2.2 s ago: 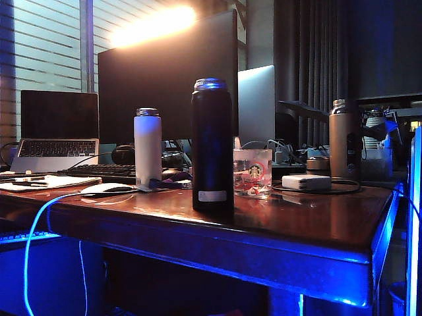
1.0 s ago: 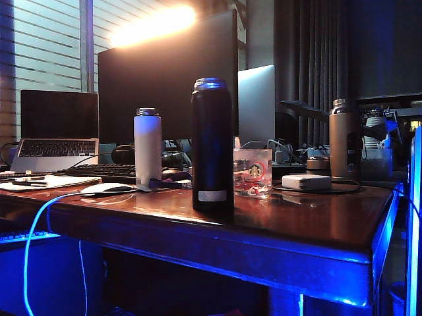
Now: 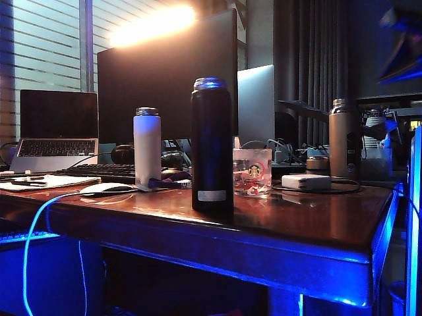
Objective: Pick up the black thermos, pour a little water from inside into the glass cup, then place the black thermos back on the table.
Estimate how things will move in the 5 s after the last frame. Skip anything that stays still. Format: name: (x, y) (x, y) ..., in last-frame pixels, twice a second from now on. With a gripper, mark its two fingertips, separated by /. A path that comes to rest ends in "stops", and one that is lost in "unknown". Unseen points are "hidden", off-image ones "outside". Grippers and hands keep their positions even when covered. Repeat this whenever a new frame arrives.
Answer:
robot's right gripper: (386, 75)/(387, 76) (354, 93)/(358, 93) (283, 118)/(317, 128) (254, 111)/(288, 121) (213, 140)/(252, 147) (201, 123)/(238, 131) (194, 135)/(231, 142) (192, 145)/(229, 151) (187, 149)/(225, 153) (186, 146)/(228, 148) (183, 147)/(225, 149)

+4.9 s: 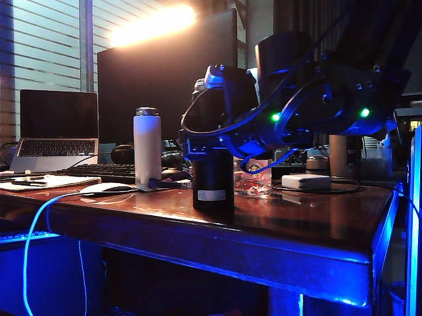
black thermos: (213, 145) (214, 145) (217, 145) (226, 132) (254, 106) (292, 115) (314, 121) (314, 133) (309, 136) (306, 140) (307, 144)
robot's right gripper: (184, 146)/(226, 148) (188, 148)/(229, 150) (196, 148)/(227, 149) (198, 148)/(230, 149) (234, 113)/(268, 109) (277, 117)/(311, 109) (307, 129)/(340, 121) (300, 145)/(332, 137) (296, 149)/(324, 137) (292, 155)/(317, 138) (295, 157)/(318, 138)

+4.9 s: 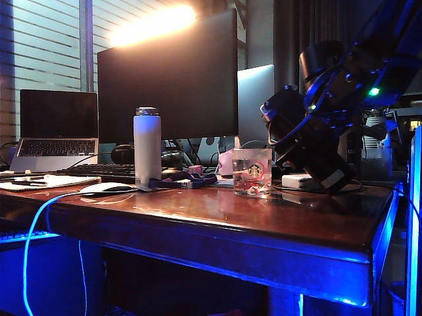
black thermos: (307, 144) (307, 144) (309, 148) (311, 146) (311, 143) (311, 140) (311, 137) (310, 133) (310, 133) (309, 131) (308, 129)
robot's right gripper: (295, 158)/(318, 139) (295, 157)/(316, 137) (299, 164)/(315, 140) (301, 160)/(312, 134) (304, 159)/(313, 132) (305, 156)/(311, 128) (306, 154)/(310, 125) (306, 148)/(307, 120) (306, 149)/(306, 120) (307, 146)/(305, 117) (307, 141)/(304, 113)

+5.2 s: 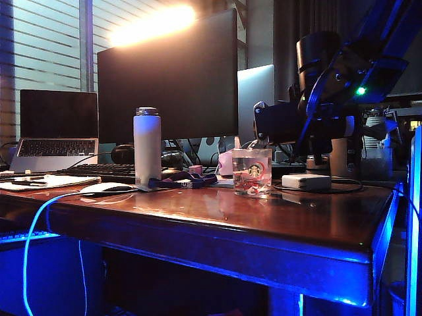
black thermos: (308, 128) (309, 130) (310, 135) (305, 129) (303, 112) (304, 94) (298, 98) (302, 110) (302, 122) (298, 138) (294, 141)
robot's right gripper: (307, 141)/(304, 113) (305, 141)/(306, 113) (303, 150)/(309, 122) (286, 148)/(302, 123) (293, 123)/(315, 101) (288, 100)/(316, 85) (277, 109)/(308, 102) (280, 116)/(313, 112) (279, 129)/(312, 125) (276, 143)/(308, 140) (271, 148)/(302, 145)

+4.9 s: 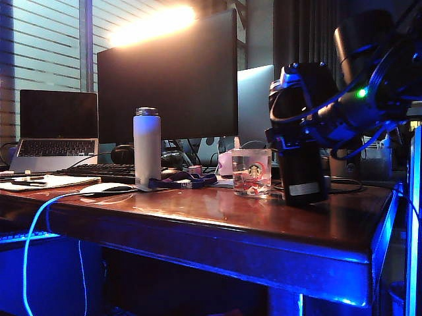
robot's right gripper: (274, 148)/(306, 144) (262, 151)/(306, 148) (263, 142)/(305, 139) (266, 125)/(308, 122) (272, 77)/(316, 76) outside outside outside outside outside outside

